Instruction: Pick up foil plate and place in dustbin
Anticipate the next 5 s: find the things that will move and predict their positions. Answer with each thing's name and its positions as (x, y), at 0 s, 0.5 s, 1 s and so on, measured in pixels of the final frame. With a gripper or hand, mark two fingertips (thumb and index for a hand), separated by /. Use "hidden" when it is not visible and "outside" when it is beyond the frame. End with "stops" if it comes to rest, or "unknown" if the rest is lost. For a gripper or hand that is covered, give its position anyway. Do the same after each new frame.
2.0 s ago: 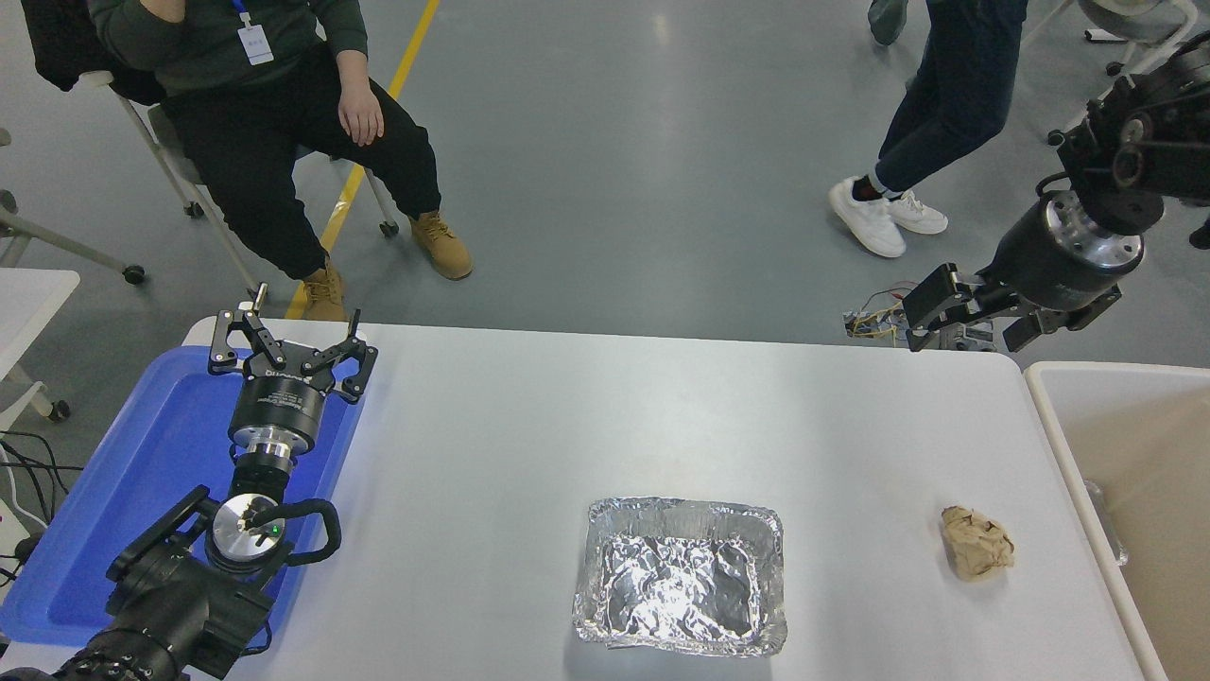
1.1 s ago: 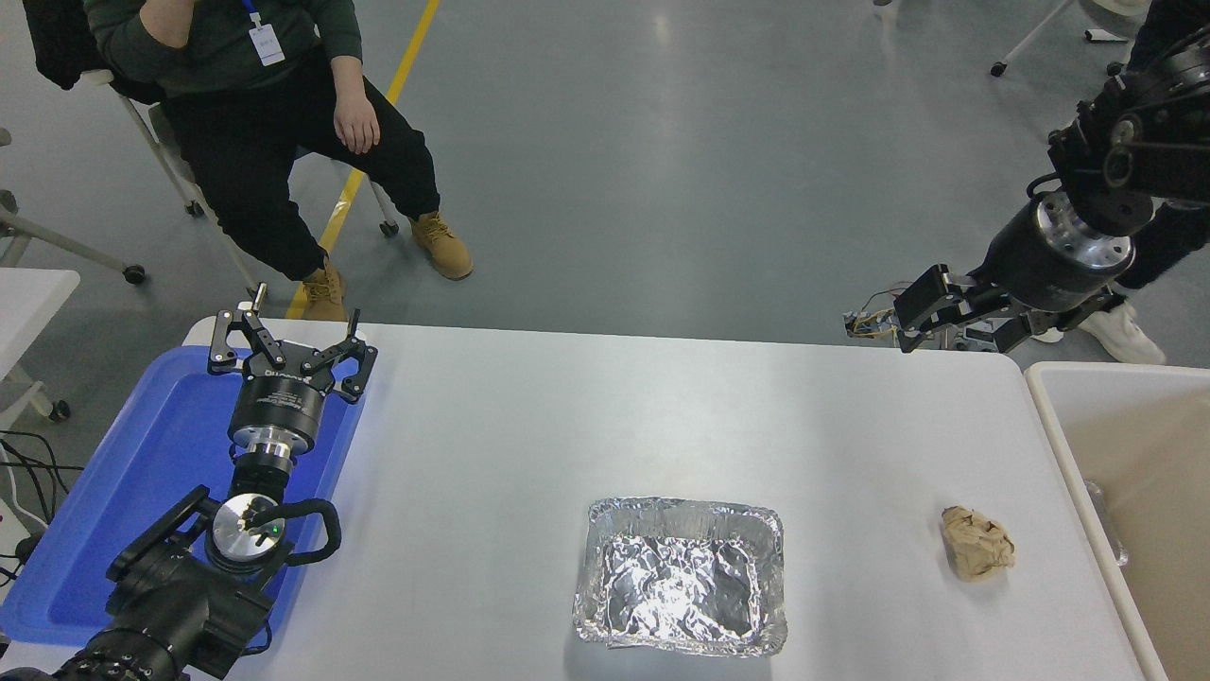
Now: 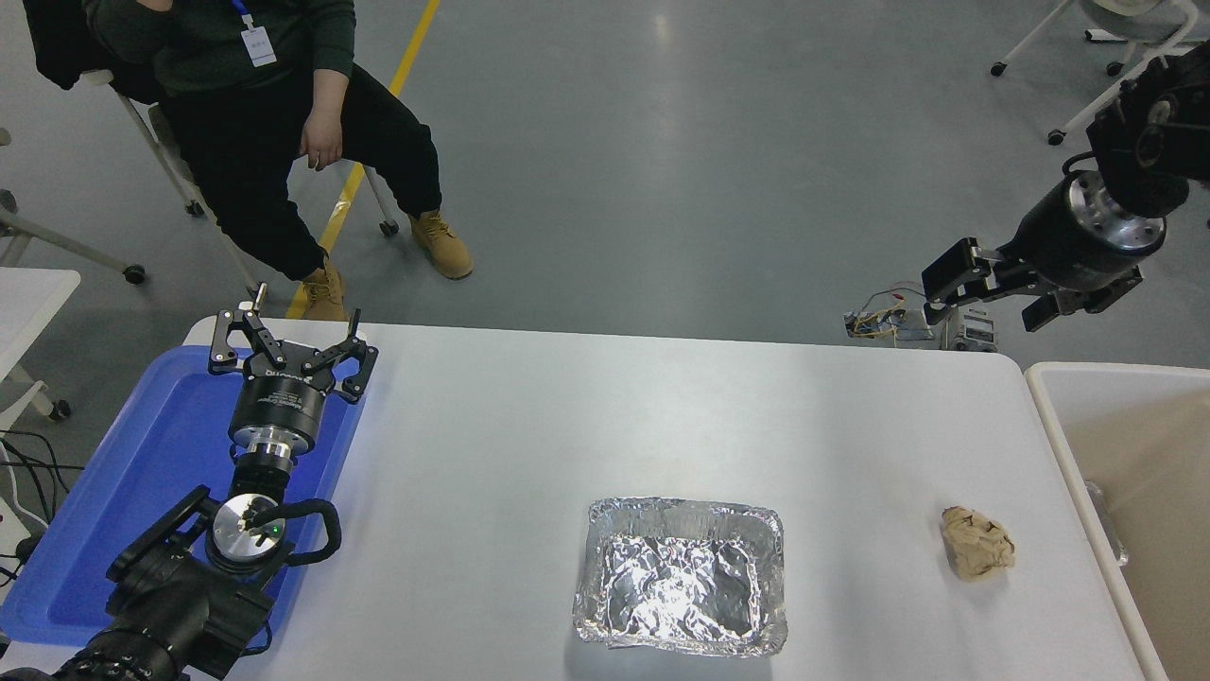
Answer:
aluminium foil tray: (681, 575) (681, 575) (681, 575) (681, 575) (681, 575) (681, 575) (681, 575) (681, 575) (700, 595) (752, 533) (816, 463)
right hand: (302, 151)/(312, 168) (301, 151)/(310, 168) (301, 151)/(310, 168) (301, 151)/(310, 168) (301, 151)/(310, 168) (301, 151)/(310, 168) (301, 151)/(310, 168) (301, 151)/(310, 168) (301, 151)/(310, 168) (260, 83)/(265, 100) outside
robot's right gripper: (936, 313)/(1028, 320) (933, 305)/(1022, 316) (878, 363)/(963, 372) (817, 478)/(896, 484) (791, 541)/(866, 549) (750, 564)/(820, 577) (741, 577)/(796, 580) (763, 583)/(769, 583) (778, 572)/(778, 572) (819, 517)/(819, 517) (900, 433)/(900, 433)

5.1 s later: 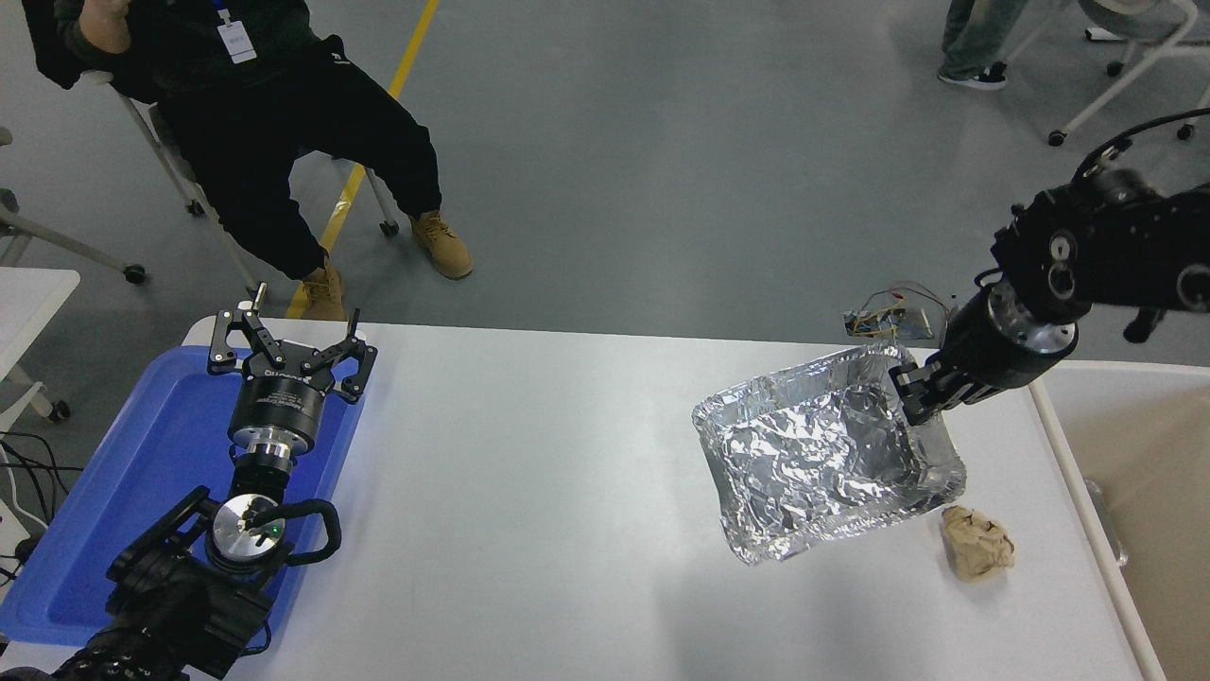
aluminium foil tray: (826, 452) (862, 366) (870, 337) (898, 335) (1053, 335) (1154, 368) (1180, 410) (1179, 438) (1179, 460) (1169, 508) (1151, 573)
left hand: (125, 9)/(117, 0) (168, 9)/(177, 13) (172, 4)/(183, 6) (149, 8)/(157, 0) (161, 6)/(172, 8) (156, 6)/(167, 9) (158, 4)/(169, 8) stops
right hand: outside (431, 112)/(444, 121) (422, 61)/(455, 69) (189, 6)/(185, 17) outside outside outside outside outside outside outside
robot's right gripper: (911, 420)/(911, 420) (959, 332)/(959, 332) (972, 285)/(972, 285) (991, 286)/(991, 286) (1161, 312)/(1161, 312) outside outside outside outside outside outside

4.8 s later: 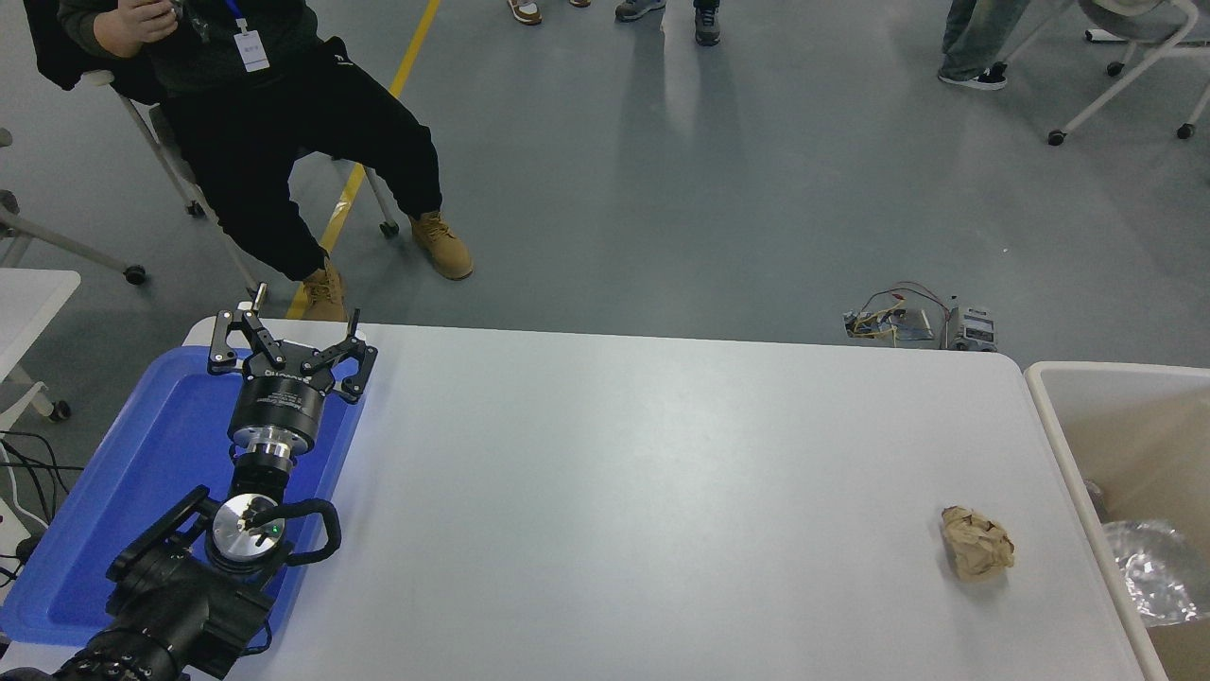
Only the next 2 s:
right hand: outside (282, 89)/(285, 104) (296, 147)/(306, 163) stops
robot's right gripper: outside outside (1181, 256)/outside (1057, 206)/(1160, 206) (987, 263)/(1092, 259)

